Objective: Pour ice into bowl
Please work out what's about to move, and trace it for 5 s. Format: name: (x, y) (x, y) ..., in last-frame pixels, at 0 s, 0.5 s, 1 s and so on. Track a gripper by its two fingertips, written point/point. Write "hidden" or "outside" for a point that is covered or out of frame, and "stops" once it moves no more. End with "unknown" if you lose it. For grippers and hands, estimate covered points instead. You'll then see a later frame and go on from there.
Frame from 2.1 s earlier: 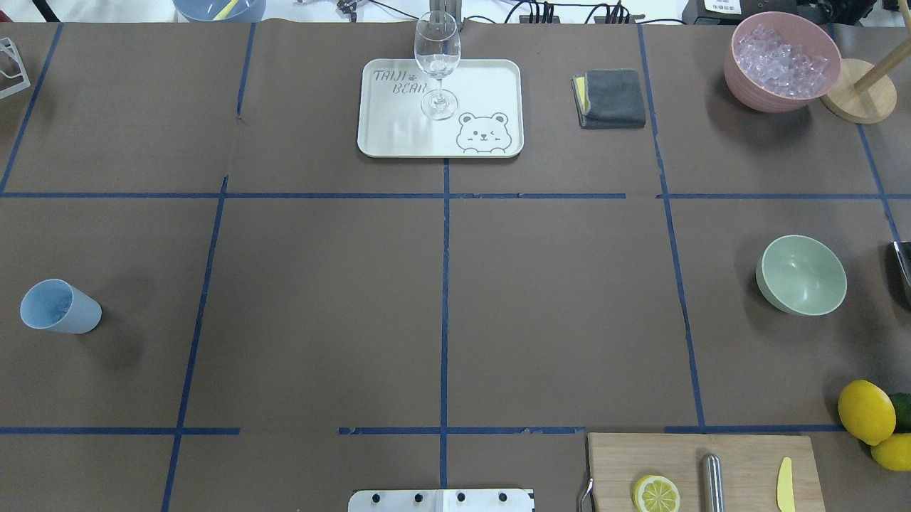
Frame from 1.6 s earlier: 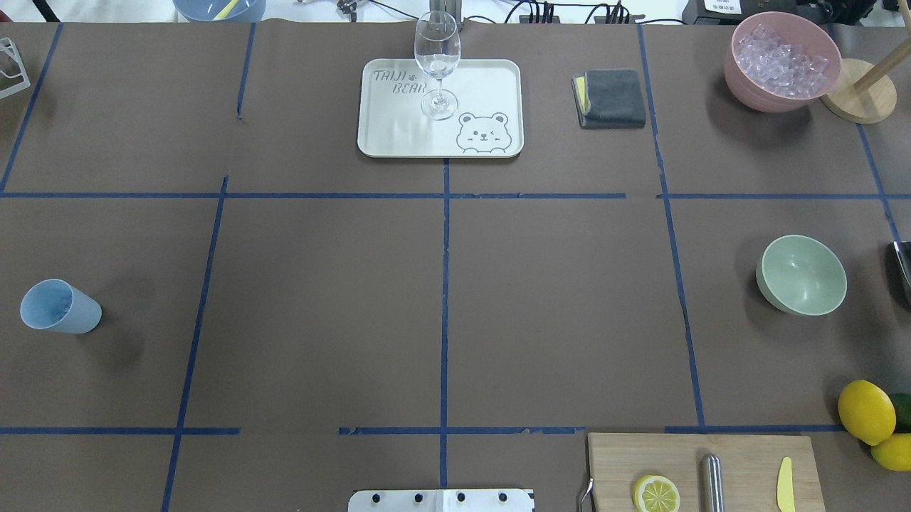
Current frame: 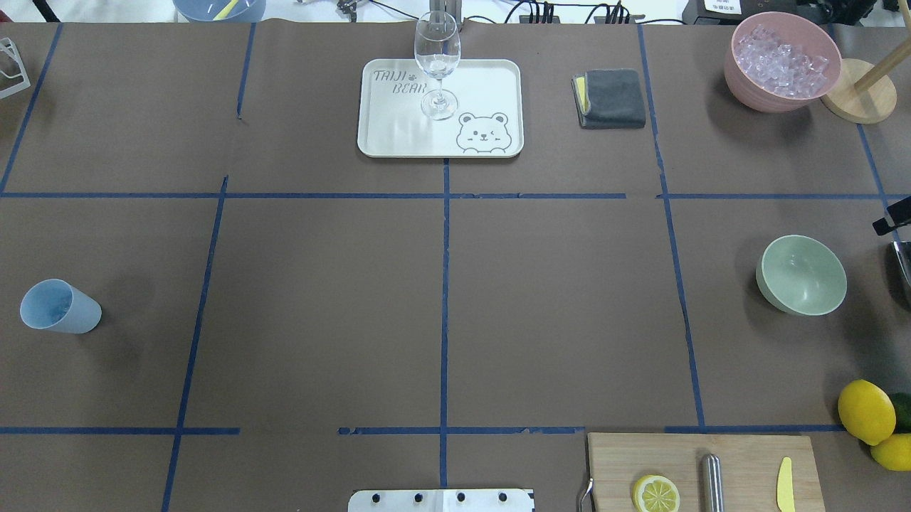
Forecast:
green bowl: (800, 276) (800, 276) (800, 276) (789, 269) (698, 238) (543, 240) (438, 261) (382, 274) stops
robot's left gripper: outside outside outside outside outside outside/(11, 173) (43, 180)/(81, 206) (45, 225)/(87, 246) (43, 279)/(95, 291) outside/(30, 298) outside/(45, 332)
robot's right gripper: (882, 229)/outside (824, 262)/(870, 264) (813, 277)/(851, 280) (818, 278)/(823, 278) (733, 244)/(736, 245) (552, 266)/(555, 268) (440, 296)/(443, 298) (412, 295)/(418, 299) (389, 271)/(425, 296) (385, 243)/(430, 276) (384, 237)/(429, 271)

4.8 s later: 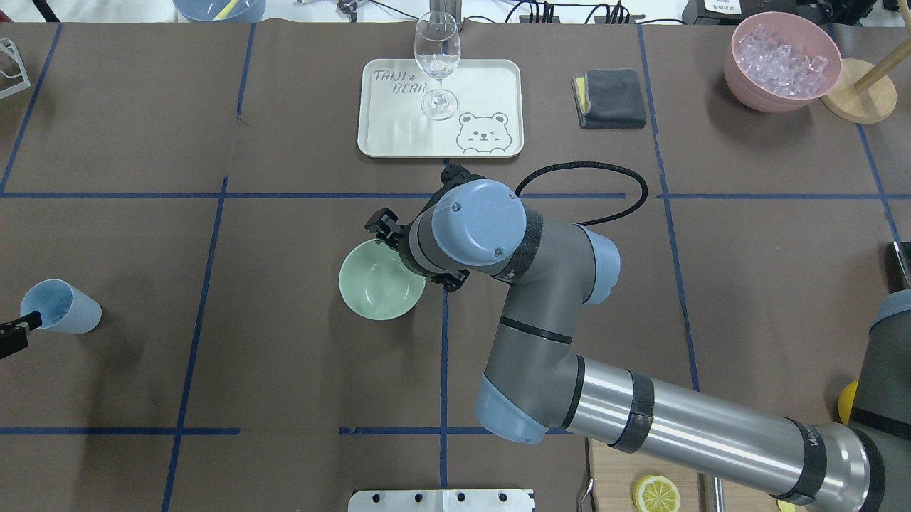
light blue cup: (60, 307) (60, 307) (61, 301) (60, 294) (60, 293) (63, 293) (67, 293) (66, 287) (62, 280) (95, 261) (189, 241)
robot's left gripper: outside/(35, 316) (0, 340)/(55, 347) (16, 319)/(71, 324) (24, 308)/(79, 312) (38, 299)/(93, 303) (57, 298)/(112, 304) (57, 292)/(112, 296) (55, 281)/(110, 284) (57, 275)/(103, 277) (73, 251)/(116, 259) (190, 225)/(231, 243)
robot's right gripper: (383, 239)/(428, 273) (391, 235)/(436, 270) (414, 246)/(459, 281) (415, 246)/(461, 281) (416, 246)/(463, 282) (415, 247)/(463, 283) (416, 244)/(464, 280) (418, 243)/(465, 280) (419, 244)/(466, 281) (438, 222)/(486, 261) (533, 184)/(581, 221)

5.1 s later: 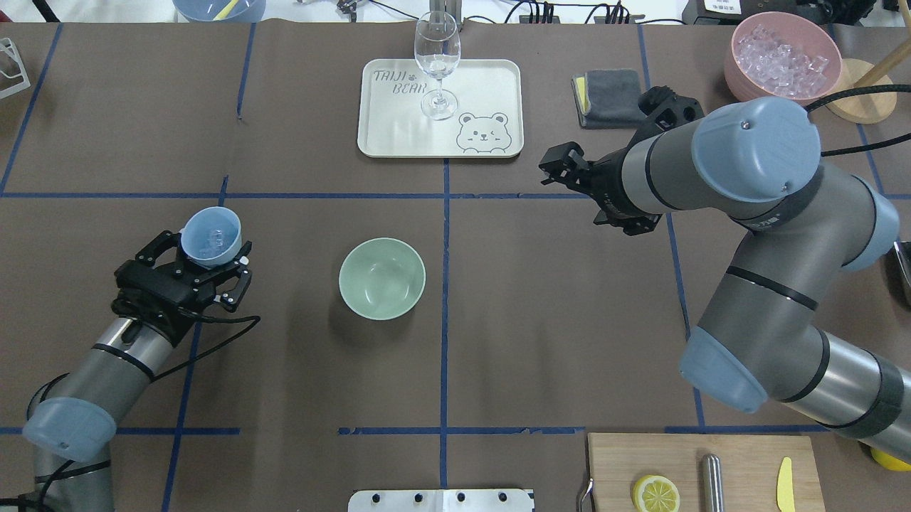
light blue cup: (212, 238) (278, 234) (318, 240) (329, 243) (325, 245) (322, 247) (312, 246) (293, 251) (266, 259) (182, 264) (99, 268)
clear ice cubes: (214, 242) (274, 237) hidden hidden hidden (387, 283) stops
robot's left gripper: (209, 220)/(249, 240) (270, 204)/(304, 234) (317, 204)/(336, 236) (333, 206)/(333, 234) (335, 212)/(322, 235) (336, 215)/(318, 235) (322, 210)/(312, 233) (284, 217)/(298, 244) (236, 233)/(270, 259) (167, 246)/(212, 264) (86, 254)/(133, 265)
robot's right gripper: (548, 180)/(595, 216) (594, 172)/(643, 205) (622, 173)/(671, 204) (628, 174)/(678, 205) (630, 177)/(679, 208) (637, 173)/(686, 205) (638, 173)/(686, 205) (637, 170)/(686, 203) stops

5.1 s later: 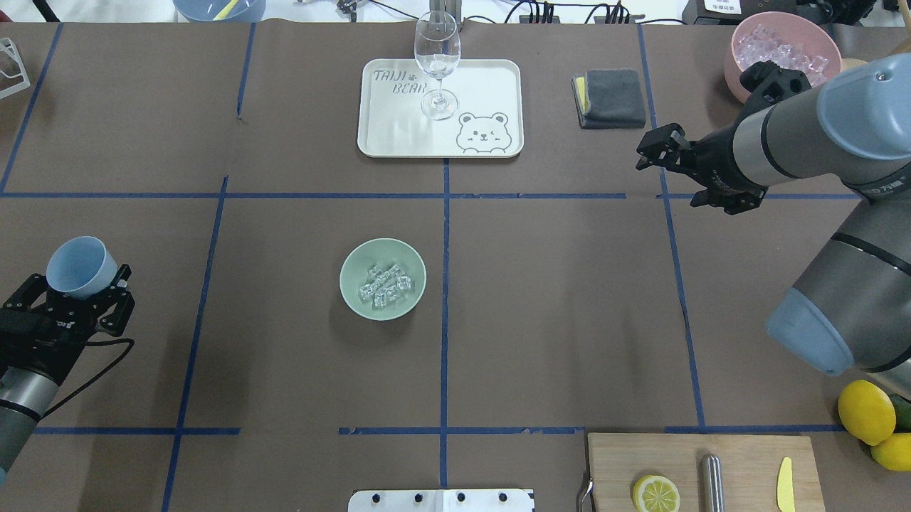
light blue cup: (83, 269) (67, 276) (57, 282) (60, 282) (67, 283) (70, 286) (68, 291) stops
robot's left gripper: (80, 256)/(126, 265) (63, 267)/(106, 272) (56, 272)/(98, 278) (58, 273)/(100, 278) (69, 277)/(109, 283) (62, 276)/(110, 283) (55, 276)/(110, 287) (33, 297)/(86, 321) (18, 319)/(60, 356) outside outside
robot's right gripper: (642, 165)/(692, 198) (653, 166)/(704, 196) (654, 165)/(705, 195) (653, 166)/(705, 196) (652, 165)/(704, 195) (650, 163)/(702, 194) (649, 162)/(701, 193) (648, 162)/(699, 193) (637, 169)/(689, 201) (569, 201)/(622, 232) (471, 258)/(524, 288)

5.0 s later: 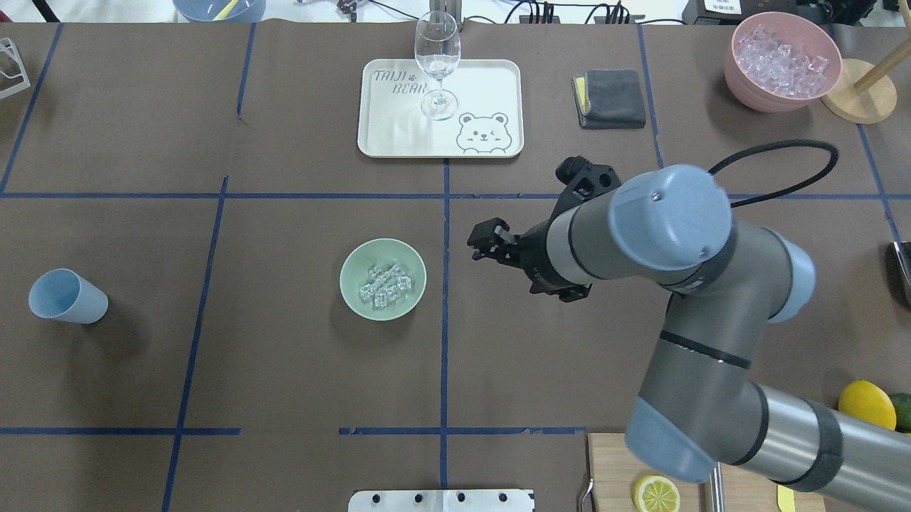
green bowl: (382, 279) (381, 279) (381, 279) (380, 279) (472, 274) (577, 269) (699, 274) (768, 278) (765, 274) (757, 271) (756, 272)
clear ice cubes: (384, 286) (383, 286) (383, 286) (382, 286) (467, 283) (564, 280) (681, 284) (749, 288) (745, 284) stops
robot's right gripper: (479, 253)/(532, 284) (412, 286)/(462, 311) (399, 287)/(445, 310) (410, 295)/(421, 301) (465, 290)/(467, 291) (595, 281)/(598, 282) (735, 280)/(737, 280) (804, 282)/(807, 282) (798, 277)/(800, 278) (786, 273)/(791, 274) (777, 262)/(817, 268)

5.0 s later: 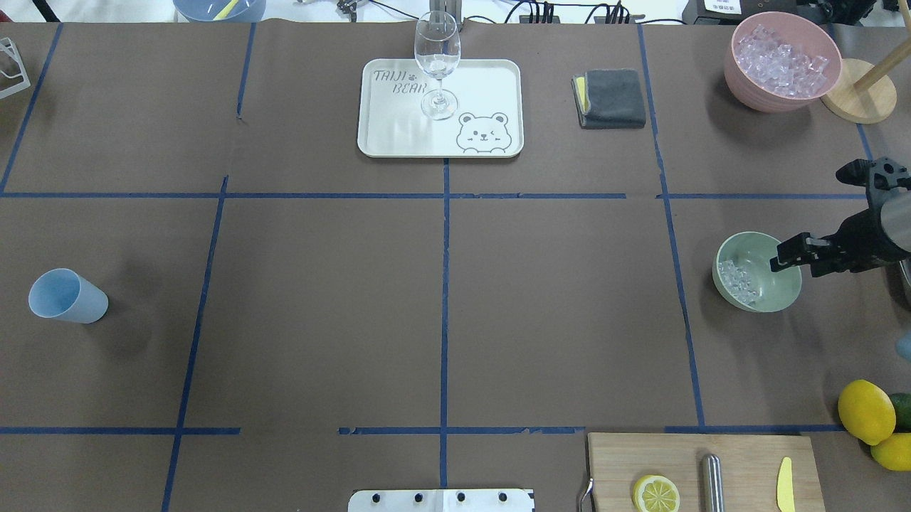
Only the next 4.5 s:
robot's right gripper: (776, 265)/(811, 270) (863, 213)/outside outside outside outside outside outside stops

